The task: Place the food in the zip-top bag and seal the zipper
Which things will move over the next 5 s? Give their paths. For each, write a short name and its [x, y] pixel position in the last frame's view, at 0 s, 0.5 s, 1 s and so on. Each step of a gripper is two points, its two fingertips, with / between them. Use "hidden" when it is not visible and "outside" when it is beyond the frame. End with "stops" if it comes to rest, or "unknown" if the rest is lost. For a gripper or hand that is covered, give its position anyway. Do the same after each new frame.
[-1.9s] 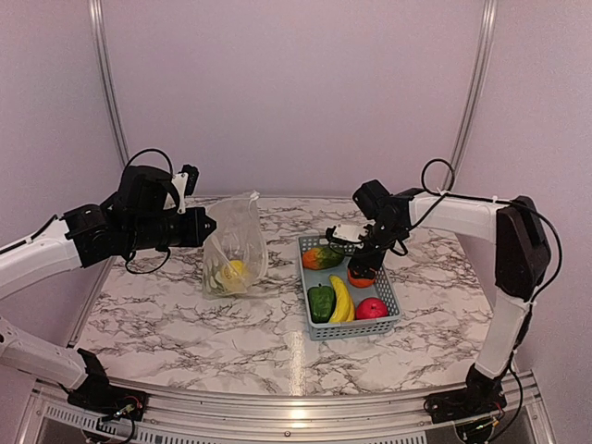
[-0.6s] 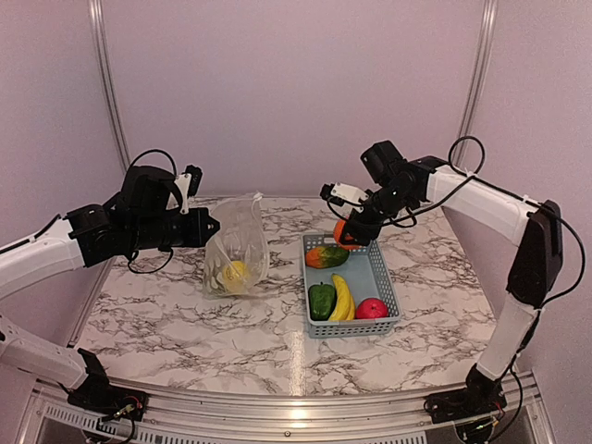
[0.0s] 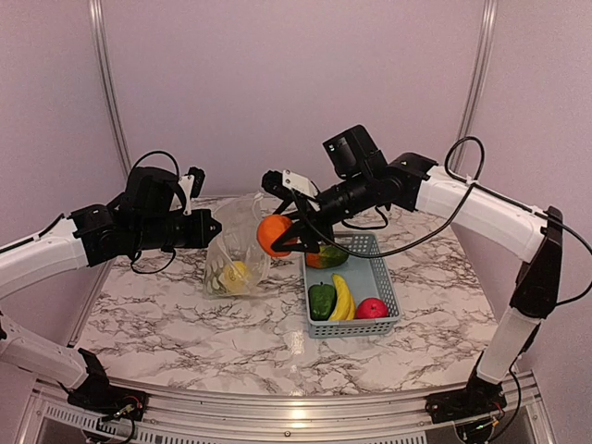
clear zip-top bag: [237, 249] [237, 251] [232, 252] [238, 253] [237, 254] [234, 254] [231, 253] [242, 251] [252, 254] [254, 259] [251, 263]
orange: [277, 235] [246, 235] [228, 256] [226, 260] [235, 256] [235, 259] [228, 260] [239, 263] [247, 263] [247, 264] [251, 269]
yellow lemon: [236, 276] [236, 276] [239, 273] [237, 280] [237, 281] [237, 282] [237, 282] [249, 282] [256, 283] [256, 285] [256, 291]
light green vegetable: [218, 281] [218, 281] [214, 284] [216, 283] [217, 281] [216, 284] [210, 287] [227, 293] [234, 292] [229, 289] [228, 291]
robot's left gripper: [219, 228]/[220, 228] [220, 227]/[220, 227] [221, 227]/[221, 227] [221, 227]/[221, 227] [221, 227]/[221, 227] [219, 225]/[219, 225] [213, 211]/[214, 211] [214, 218]/[215, 218] [233, 214]/[233, 214] [232, 232]/[233, 231] [232, 227]/[233, 227]
robot's right gripper: [273, 248]/[274, 222] [241, 245]/[247, 221] [228, 237]/[244, 212] [273, 214]/[288, 187] [280, 260]/[288, 249] [266, 263]/[272, 256] [264, 254]/[271, 246] [264, 249]/[264, 249] [284, 237]/[287, 234] [313, 219]/[320, 202] [341, 254]/[353, 241]

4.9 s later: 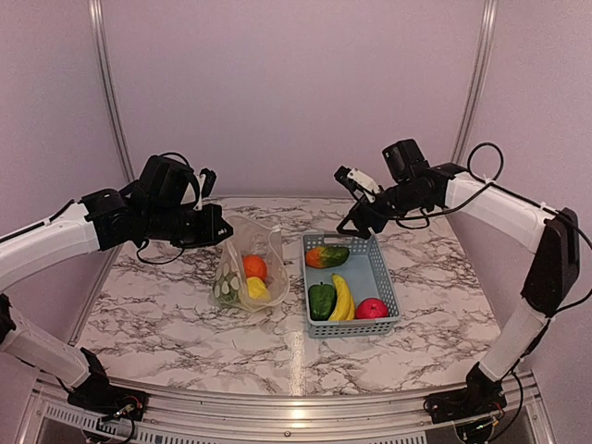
clear zip-top bag: [251, 265] [253, 259] [252, 262] [252, 262] [253, 262] [255, 260] [259, 256] [264, 256] [268, 262] [263, 267] [262, 265]
orange: [253, 268] [246, 270] [246, 272] [245, 271] [244, 270] [244, 265] [247, 257] [250, 259] [252, 268] [250, 269] [246, 271]
yellow bananas: [342, 298] [342, 298] [344, 300] [341, 269] [335, 213] [319, 191] [289, 214] [279, 222] [277, 230] [271, 254] [272, 262]
yellow lemon: [256, 291] [255, 290] [255, 291] [255, 291] [255, 289] [258, 285] [264, 276] [271, 275] [276, 281] [272, 282] [270, 281]
light green vegetable: [228, 290] [228, 294] [228, 294] [228, 294] [228, 294] [231, 291] [237, 285] [245, 288] [252, 297] [248, 299] [246, 301]
robot's left gripper: [231, 232]/[231, 232] [236, 221]/[236, 221] [233, 227]/[234, 227] [233, 226]/[233, 226] [238, 225]/[238, 225] [242, 218]/[242, 218] [246, 209]/[246, 209] [249, 213]/[250, 213] [253, 223]/[254, 222] [243, 221]/[243, 220] [246, 218]/[246, 217]
robot's right gripper: [338, 230]/[351, 214] [338, 275]/[351, 266] [329, 292]/[341, 286] [327, 263]/[334, 260] [328, 197]/[335, 194] [290, 169]/[295, 163] [254, 190]/[260, 180] [265, 188]/[272, 177] [255, 220]/[260, 209] [250, 230]/[257, 221] [255, 239]/[261, 234]

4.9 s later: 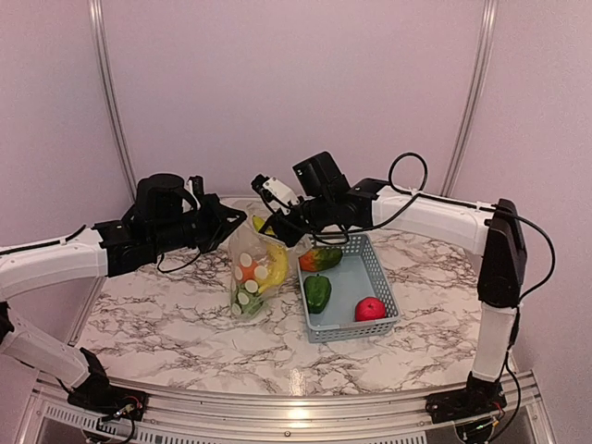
clear zip-top bag: [263, 264] [259, 270] [257, 270] [256, 271] [256, 271] [255, 271] [256, 271] [256, 271] [256, 271] [255, 274] [252, 275]
orange: [247, 270] [244, 275] [241, 277] [240, 278] [240, 278] [240, 278] [240, 278] [240, 278] [239, 278] [236, 277] [233, 277]
yellow bananas: [275, 258] [259, 279] [256, 285] stops
red apple: [370, 311] [370, 311] [370, 311] [370, 311] [370, 311] [370, 314] [353, 288] [328, 254] [282, 228] [263, 240] [257, 255]
light green vegetable: [247, 300] [239, 306] [237, 307] stops
robot's left gripper: [245, 216]/[245, 216] [249, 223]/[250, 223] [246, 223]/[246, 223] [243, 223]/[243, 223] [239, 228]/[240, 227] [238, 225]/[238, 225] [239, 227]/[240, 226] stops
robot's right gripper: [260, 235]/[266, 229] [246, 243]/[256, 233] [278, 222]/[285, 206] [335, 252]/[342, 236] [362, 293]/[365, 274] [370, 320]/[372, 299] [368, 319]/[370, 301] [332, 258]/[334, 239] [285, 234]/[287, 215] [264, 246]/[271, 229] [268, 237]/[279, 213]

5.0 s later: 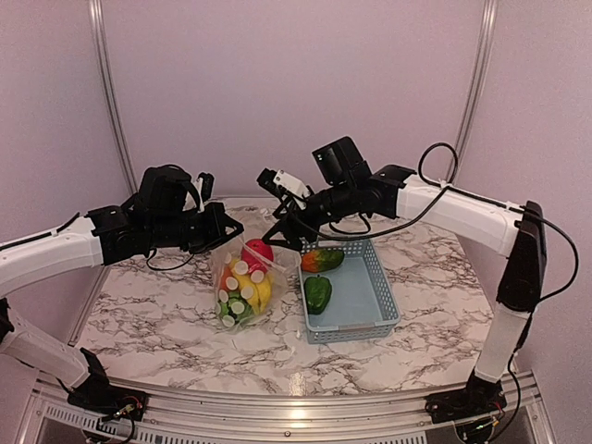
orange: [233, 277] [237, 272] [243, 274] [234, 275] [228, 273] [230, 274] [231, 275] [232, 277] [232, 277] [232, 277] [224, 289]
yellow bananas: [255, 289] [258, 287] [260, 292] [248, 294] [238, 294] [240, 295] [241, 296] [243, 297] [244, 297] [244, 297] [258, 295]
red apple: [257, 255] [262, 255] [266, 261] [257, 269] [251, 274] [253, 274] [254, 274] [256, 275] [257, 275] [258, 276] [265, 270]
orange-green mango: [323, 260] [323, 260] [323, 260] [322, 260] [321, 261] [321, 261] [323, 256] [326, 240] [301, 246] [274, 248] [256, 238]
light green vegetable: [234, 309] [234, 305] [238, 306] [226, 305] [215, 303] [217, 304] [218, 305] [219, 306] [219, 306] [219, 306] [241, 320]
robot's left gripper: [242, 229]/[242, 229] [239, 234]/[240, 233] [232, 224]/[233, 224] [230, 225]/[230, 225] [230, 230]/[230, 229] [232, 229]/[232, 229] [233, 230]/[234, 230] [239, 231]/[239, 231] [241, 231]/[241, 231] [243, 232]/[243, 232] [253, 236]/[253, 236]
robot's right gripper: [264, 241]/[275, 217] [331, 247]/[341, 229] [339, 266]/[343, 247] [330, 266]/[332, 247] [330, 270]/[331, 254] [328, 271]/[330, 251] [330, 271]/[331, 256] [340, 245]/[344, 230] [319, 254]/[320, 236] [290, 263]/[292, 247] [272, 252]/[278, 238]

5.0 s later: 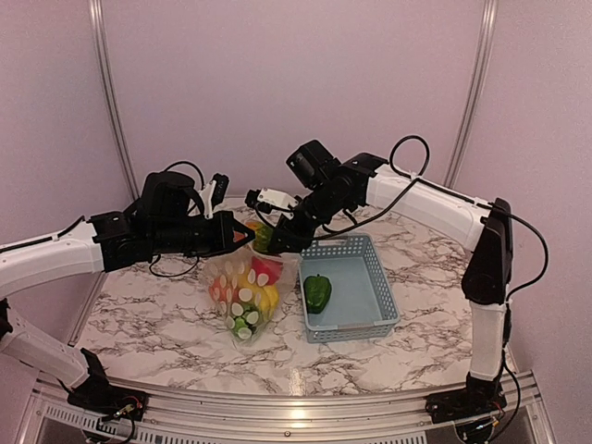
clear zip-top bag: [250, 287] [252, 287] [261, 283] [262, 281] [268, 268] [270, 266] [273, 276] [276, 273] [257, 272] stops
orange: [223, 290] [228, 290] [239, 284] [241, 282] [258, 280] [260, 279] hidden hidden hidden hidden hidden
yellow bananas: [259, 295] [253, 303] [259, 303] [261, 302] [271, 293] [274, 292] [273, 293] [273, 290] [254, 283] stops
red apple: [265, 269] [273, 280] [281, 278] [282, 277] [276, 271] [280, 269] [288, 268] [294, 269] [274, 289] [273, 293] [272, 295]
orange-green mango: [254, 237] [251, 261] [254, 263] [255, 263] [260, 252] [258, 252] [260, 253] [258, 257] stops
light green vegetable: [243, 321] [231, 322] [236, 320] [238, 318] [259, 314] [262, 314] [257, 311] [254, 310] [225, 292] stops
robot's left gripper: [254, 236]/[254, 236] [258, 240]/[259, 240] [249, 233]/[249, 233] [246, 234]/[247, 233] [240, 238]/[255, 234] [239, 236]/[239, 236] [239, 234]/[239, 234] [242, 233]/[242, 233] [255, 219]/[255, 219] [248, 227]/[248, 227] [244, 230]/[244, 230]
robot's right gripper: [270, 251]/[276, 237] [258, 268]/[264, 253] [287, 242]/[293, 230] [292, 260]/[293, 259] [285, 238]/[285, 238] [290, 239]/[294, 233] [327, 279]/[336, 266] [315, 248]/[321, 237] [325, 232]/[333, 221] [331, 285]/[343, 276] [312, 293]/[325, 287]

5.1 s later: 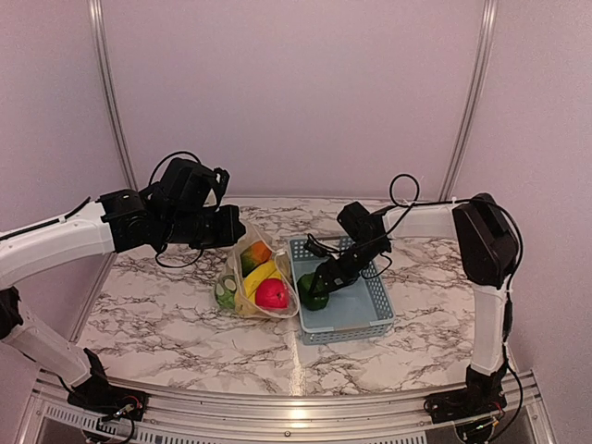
red apple: [272, 295] [272, 295] [272, 295] [272, 295] [274, 291] [278, 279] [279, 282] [271, 304] [261, 314] stops
orange-green mango: [254, 256] [255, 256] [255, 256] [255, 256] [253, 255] [248, 254] [247, 255] [254, 262] [257, 270] stops
green bell pepper: [313, 291] [311, 279] [307, 248] [280, 257] [265, 265] [257, 255] [249, 272] [246, 284] [240, 293] stops
robot's left gripper: [243, 230]/[243, 230] [243, 231]/[243, 231] [245, 232]/[245, 232] [245, 231]/[245, 231] [244, 231]/[244, 231] [247, 231]/[248, 231] [243, 233]/[243, 233] [248, 240]/[249, 240] [251, 247]/[252, 247] [252, 245]/[252, 245] [248, 243]/[250, 244]
robot's right gripper: [310, 296]/[324, 291] [313, 290]/[325, 285] [310, 257]/[314, 245] [284, 267]/[284, 250] [268, 278]/[275, 264] [249, 262]/[264, 250] [260, 244]/[271, 227] [321, 226]/[321, 214] [303, 278]/[298, 262] [294, 281]/[287, 259] [283, 266]/[282, 264]

